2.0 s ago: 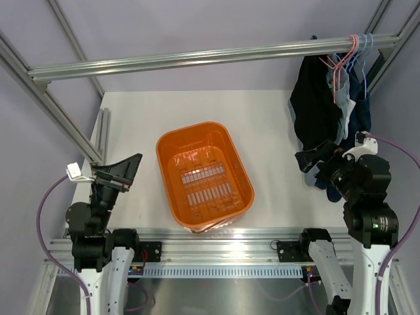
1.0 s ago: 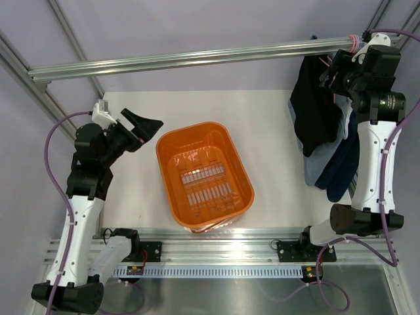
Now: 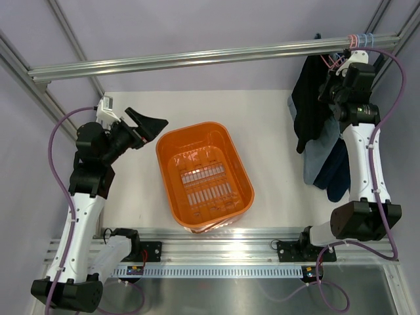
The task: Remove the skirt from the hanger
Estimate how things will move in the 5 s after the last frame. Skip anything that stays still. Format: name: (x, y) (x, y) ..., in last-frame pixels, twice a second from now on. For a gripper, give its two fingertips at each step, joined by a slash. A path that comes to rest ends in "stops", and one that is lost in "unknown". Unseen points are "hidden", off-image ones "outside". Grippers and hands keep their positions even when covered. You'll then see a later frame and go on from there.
black skirt: (313, 96) (309, 87) (297, 99) (261, 147) (264, 166) (262, 167) (261, 167) (246, 164) (225, 156) (217, 154) (215, 153)
pink wire hanger: (333, 68) (329, 58) (315, 69) (271, 114) (262, 130) (260, 130) (256, 131) (239, 127) (214, 116) (197, 111) (195, 115)
robot's left gripper: (153, 129)/(167, 121) (178, 134)/(192, 132) (191, 127)/(206, 130) (211, 125)/(231, 133) (217, 122)/(240, 130) (240, 122)/(260, 130) (251, 121)/(266, 127) (250, 114)/(251, 115) (218, 95)/(219, 96) (207, 92)/(209, 92) (207, 93)/(209, 93)
robot's right gripper: (322, 89)/(322, 89) (318, 78)/(318, 78) (303, 91)/(303, 91) (265, 136)/(265, 136) (257, 154)/(257, 154) (255, 155)/(255, 155) (252, 157)/(252, 157) (253, 161)/(269, 151) (266, 172)/(282, 161) (265, 161)/(274, 151) (259, 160)/(265, 153)

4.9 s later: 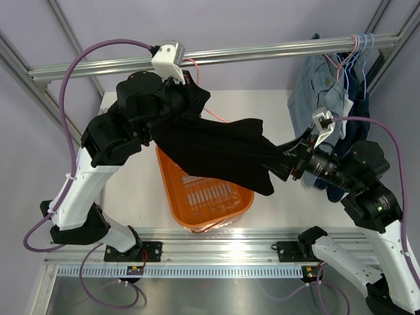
black skirt: (217, 152) (210, 157) (205, 171) (210, 163) (211, 163) (211, 164) (210, 162) (200, 150) (192, 156) (188, 161) (200, 157)
pink wire hanger: (197, 112) (190, 123) (185, 129) (193, 129) (193, 128) (193, 128) (192, 126) (183, 114) (172, 124) (164, 135) (167, 132)
robot's left gripper: (206, 93)/(208, 93) (202, 102)/(204, 103) (194, 109)/(196, 110) (203, 111)/(205, 111) (203, 109)/(204, 109) (203, 109)/(205, 109) (203, 108)/(205, 109) (185, 93)/(187, 93) (169, 104)/(170, 104) (158, 115)/(159, 116) (160, 115)/(162, 115)
robot's right gripper: (258, 158)/(264, 151) (281, 154)/(296, 146) (255, 135)/(262, 131) (245, 142)/(251, 137) (248, 148)/(256, 142) (244, 149)/(251, 144) (246, 144)/(246, 144) (259, 142)/(259, 142) (271, 141)/(271, 141) (266, 137)/(266, 137) (258, 118)/(258, 118)

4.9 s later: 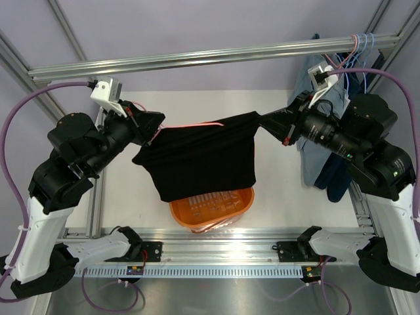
black skirt: (199, 157) (203, 152) (231, 112) (253, 147) (250, 155) (220, 147) (203, 175) (201, 185) stops
pink wire hanger: (167, 132) (167, 130) (155, 128) (169, 116) (152, 99) (135, 97) (146, 110) (147, 121) (143, 129) (146, 135) (156, 137)
robot's left gripper: (160, 114)/(162, 114) (161, 115)/(163, 115) (153, 115)/(155, 115) (144, 98)/(146, 98) (131, 83)/(132, 83) (98, 79)/(99, 79) (108, 83)/(110, 83) (118, 113)/(120, 112) (113, 119)/(114, 118) (111, 123)/(112, 122) (109, 133)/(132, 132)
robot's right gripper: (258, 117)/(258, 117) (246, 102)/(246, 102) (284, 110)/(284, 110) (277, 129)/(277, 129) (263, 104)/(263, 104) (213, 103)/(213, 103) (201, 136)/(221, 132) (195, 129)/(214, 131) (148, 125)/(166, 127) (140, 116)/(154, 118) (152, 115)/(152, 115)

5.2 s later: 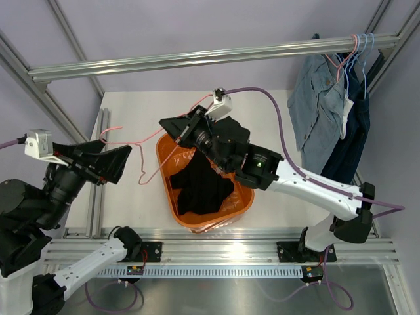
pink wire hanger: (161, 138) (182, 141) (203, 143) (186, 133) (154, 115) (123, 101) (107, 102) (100, 107) stops
robot's left gripper: (107, 140)/(131, 145) (158, 155)/(175, 172) (174, 164)/(184, 182) (183, 170)/(183, 170) (154, 151)/(154, 151) (130, 129)/(130, 129) (114, 133)/(115, 133) (105, 137)/(125, 132) (102, 139)/(128, 132) (100, 126)/(127, 120) (111, 125)/(136, 122)
robot's right gripper: (164, 121)/(164, 121) (221, 110)/(221, 110) (222, 117)/(222, 117) (219, 115)/(219, 115) (222, 107)/(228, 125) (258, 123)/(270, 133) (272, 124)/(287, 132) (294, 107)/(319, 119) (338, 92)/(364, 103) (328, 93)/(350, 101) (325, 86)/(344, 94)

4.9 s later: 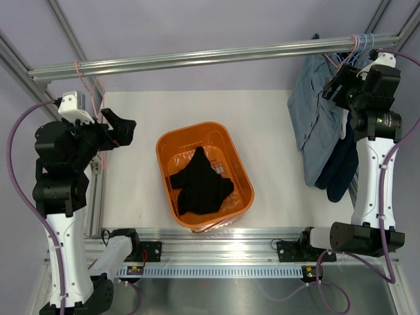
light blue denim skirt: (318, 113) (316, 113) (310, 106) (304, 99) (286, 118) (274, 152) (272, 175) (274, 177) (271, 174) (257, 156) (253, 148)
pink wire hanger: (340, 68) (339, 68) (333, 66) (326, 60) (307, 72) (284, 104) (273, 125) (264, 125) (252, 121) (235, 108) (228, 102)
robot's left gripper: (108, 125)/(134, 121) (114, 124)/(138, 123) (118, 123)/(141, 123) (138, 119)/(158, 124) (173, 108)/(192, 119) (230, 109)/(253, 122) (261, 104)/(287, 117) (280, 116)/(283, 118) (258, 108)/(259, 109) (240, 96)/(241, 96) (231, 89)/(232, 89)
robot's right gripper: (326, 88)/(345, 95) (324, 89)/(342, 96) (324, 94)/(324, 94) (312, 89)/(312, 89) (300, 96)/(301, 96) (281, 139)/(281, 139) (276, 157)/(276, 157) (274, 158)/(274, 158) (273, 164)/(286, 159) (278, 170)/(296, 166) (284, 173)/(287, 172)

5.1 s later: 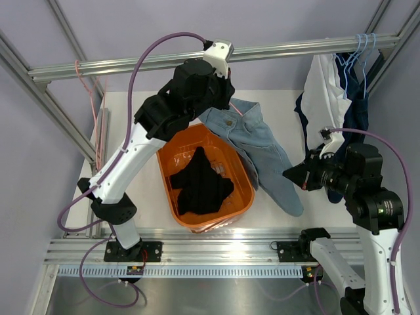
light blue denim skirt: (252, 147) (259, 152) (270, 159) (238, 139) (219, 127) (226, 137) (231, 145) (239, 151) (254, 156) (284, 170) (269, 145)
pink wire hanger: (227, 101) (222, 103) (214, 105) (195, 99) (185, 97) (190, 103) (193, 108) (197, 116) (219, 120) (265, 154) (244, 127)
orange plastic basket: (205, 176) (205, 176) (205, 176) (204, 176) (204, 176) (204, 176) (204, 176) (204, 176) (204, 176) (210, 177) (214, 178)
robot's left gripper: (230, 88)/(232, 89) (224, 84)/(225, 84) (211, 80)/(212, 80) (162, 68)/(163, 67) (186, 72)/(187, 72) (193, 79)/(194, 80) (195, 81)/(195, 81) (197, 93)/(198, 93) (166, 89)/(166, 89) (127, 72)/(127, 72) (180, 89)/(189, 100)
robot's right gripper: (285, 173)/(285, 173) (298, 170)/(298, 170) (328, 172)/(328, 172) (376, 191)/(376, 191) (285, 141)/(306, 139) (274, 141)/(292, 129) (269, 146)/(269, 146) (290, 143)/(290, 143) (288, 144)/(288, 144) (326, 153)/(326, 153) (290, 113)/(290, 113)

